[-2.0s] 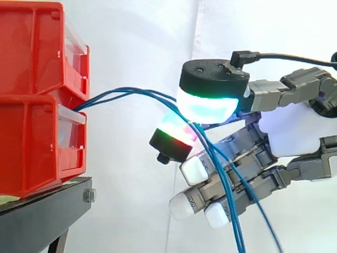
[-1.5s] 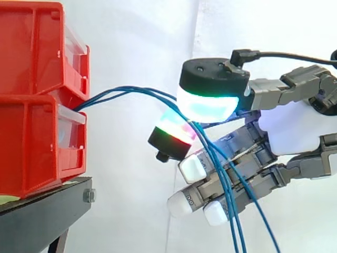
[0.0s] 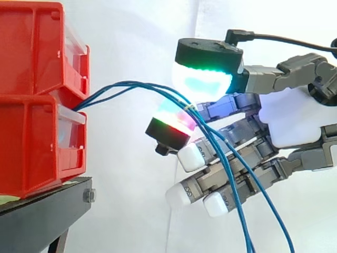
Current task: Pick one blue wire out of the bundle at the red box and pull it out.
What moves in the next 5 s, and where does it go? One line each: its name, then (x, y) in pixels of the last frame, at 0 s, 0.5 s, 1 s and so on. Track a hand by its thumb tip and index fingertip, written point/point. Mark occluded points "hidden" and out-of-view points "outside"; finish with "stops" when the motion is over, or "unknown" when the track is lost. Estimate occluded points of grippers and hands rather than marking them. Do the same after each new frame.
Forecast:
blue wire: (193, 109) (140, 167) (145, 165) (146, 162) (147, 162) (145, 162) (145, 160) (157, 154) (170, 149) (189, 144) (194, 134)
blue wire: (206, 126) (134, 167) (140, 166) (141, 163) (142, 163) (139, 164) (141, 163) (161, 161) (180, 158) (201, 149) (207, 137)
blue wire: (191, 115) (132, 168) (137, 167) (140, 166) (141, 166) (137, 166) (138, 164) (152, 158) (167, 151) (181, 142) (188, 135)
five-fingered robot hand: (185, 91)/(179, 108) (182, 95)/(177, 110) (189, 151)/(184, 179) (185, 160)/(178, 180) (161, 143)/(149, 167) (157, 178)/(143, 193) (155, 201)/(140, 208) (162, 173)/(151, 183) (169, 146)/(162, 158) (177, 129)/(174, 142) (177, 113)/(174, 129)

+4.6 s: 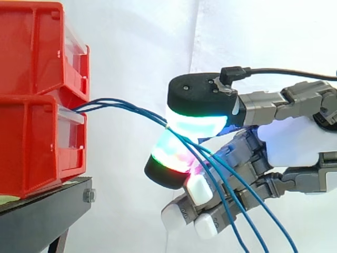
blue wire: (191, 144) (195, 131) (202, 111) (209, 90) (199, 106) (187, 124) (182, 121) (164, 129) (151, 137) (152, 132) (157, 123)
blue wire: (202, 149) (208, 134) (225, 114) (243, 93) (221, 113) (196, 137) (193, 136) (169, 143) (149, 153) (148, 147) (164, 142)
blue wire: (183, 142) (189, 133) (196, 113) (203, 94) (192, 109) (179, 128) (174, 126) (154, 139) (137, 150) (136, 146) (145, 137)
five-fingered robot hand: (177, 129)/(175, 142) (176, 109)/(173, 126) (178, 84)/(172, 105) (180, 60)/(172, 84) (181, 81)/(172, 106) (182, 106)/(172, 132) (184, 86)/(169, 125) (172, 119)/(154, 144) (162, 155)/(145, 163) (157, 139)/(142, 148) (156, 112)/(146, 133)

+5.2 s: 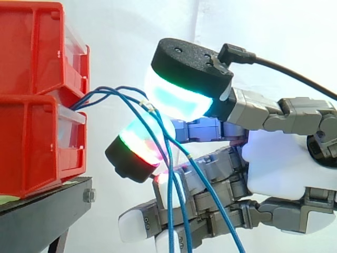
blue wire: (160, 119) (160, 120) (153, 118) (148, 118) (148, 122) (158, 120) (155, 115) (165, 117) (176, 119) (182, 129) (182, 139)
blue wire: (174, 141) (177, 140) (175, 133) (164, 134) (151, 143) (166, 143) (164, 140) (162, 143) (161, 146) (127, 163) (118, 170)
blue wire: (151, 133) (135, 137) (121, 139) (110, 149) (97, 165) (99, 166) (95, 166) (96, 166) (97, 166) (102, 169) (106, 171)
five-fingered robot hand: (156, 100)/(150, 128) (155, 101)/(149, 125) (149, 97)/(142, 116) (149, 88)/(140, 116) (153, 78)/(143, 124) (148, 99)/(146, 122) (148, 99)/(144, 118) (163, 111)/(157, 127) (177, 122)/(170, 136) (189, 142)/(180, 152) (195, 160)/(183, 167)

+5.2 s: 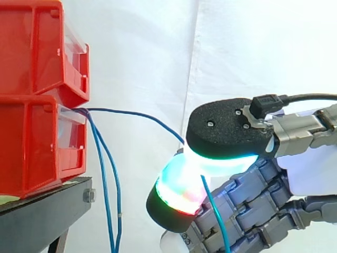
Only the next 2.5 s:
robot's hand: (207, 205) (209, 205) (216, 207) (218, 207) stops

